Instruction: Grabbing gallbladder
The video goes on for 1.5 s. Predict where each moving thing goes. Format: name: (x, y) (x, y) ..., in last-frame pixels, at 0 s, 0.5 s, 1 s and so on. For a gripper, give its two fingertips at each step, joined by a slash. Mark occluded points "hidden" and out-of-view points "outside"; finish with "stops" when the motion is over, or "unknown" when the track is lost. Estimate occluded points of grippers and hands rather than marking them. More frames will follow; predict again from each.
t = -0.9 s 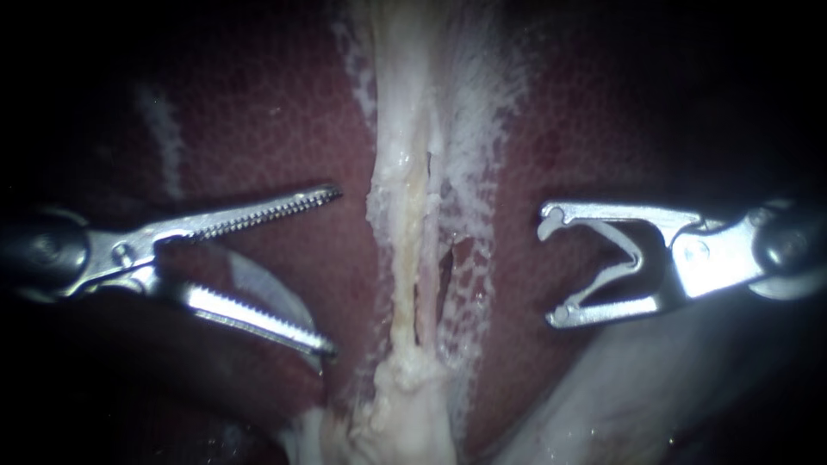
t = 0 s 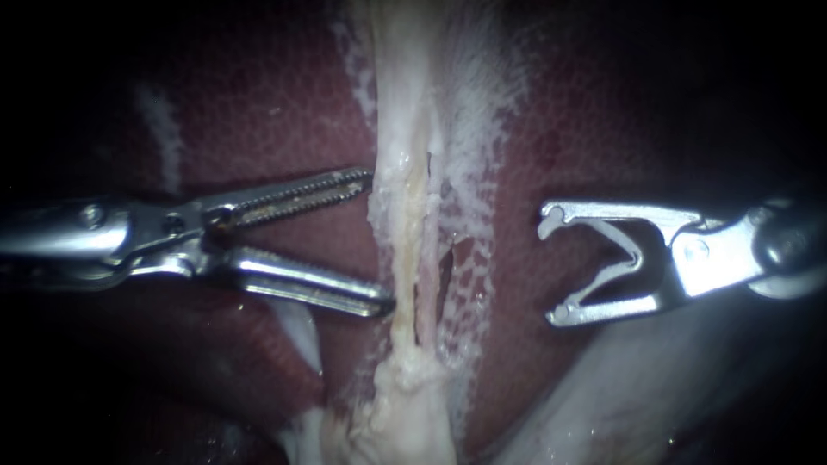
left gripper: (372, 177)/(393, 306) (385, 165)/(408, 264) (412, 189)/(417, 203) (406, 185)/(411, 196)

